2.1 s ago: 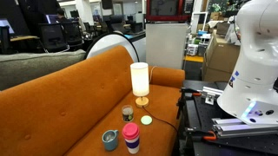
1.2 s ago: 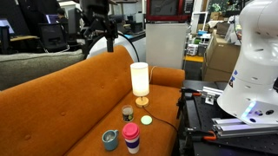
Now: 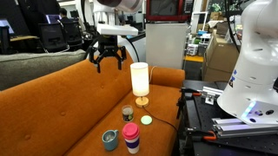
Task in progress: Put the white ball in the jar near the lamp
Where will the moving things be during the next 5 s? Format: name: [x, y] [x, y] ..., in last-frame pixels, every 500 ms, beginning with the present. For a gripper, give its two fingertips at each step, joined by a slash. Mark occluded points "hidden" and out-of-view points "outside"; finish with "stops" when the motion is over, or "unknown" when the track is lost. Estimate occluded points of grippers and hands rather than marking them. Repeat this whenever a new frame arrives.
gripper: [119, 69]/[100, 72] [124, 79]/[106, 82] [124, 79]/[106, 82] [129, 94]/[113, 96] [128, 107]/[115, 107] [128, 106]/[114, 107] [134, 111]/[121, 111] [135, 118]/[123, 119] [133, 123]/[122, 123] [134, 126]/[123, 125] [136, 126]/[125, 126]

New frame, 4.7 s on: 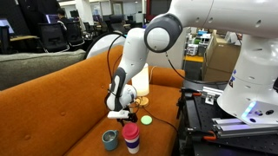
gripper: [135, 126]/[124, 126] [136, 126]/[126, 126] [136, 127]/[125, 127] [138, 128]/[127, 130] [136, 126]/[126, 126] [137, 126]/[127, 127] [138, 127]/[128, 128] [139, 127]/[129, 129] [139, 127]/[132, 128] [139, 126]/[135, 127] [138, 125]/[134, 126]

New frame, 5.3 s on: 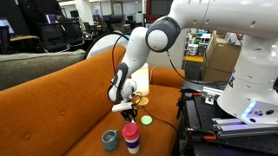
white ball: [133, 122] [129, 118] [125, 113] [124, 107] [126, 106] [125, 109] [126, 112] [128, 116] [130, 117] stops
gripper: [135, 121]/[131, 122] [131, 117]/[126, 118] [126, 111]/[121, 111] [127, 106]/[123, 106] [130, 106]/[126, 106] [127, 108]/[123, 108] [129, 108]/[123, 108] [130, 108]/[123, 108] [133, 107]/[126, 108] [129, 111]/[125, 111] [127, 109]/[127, 109]

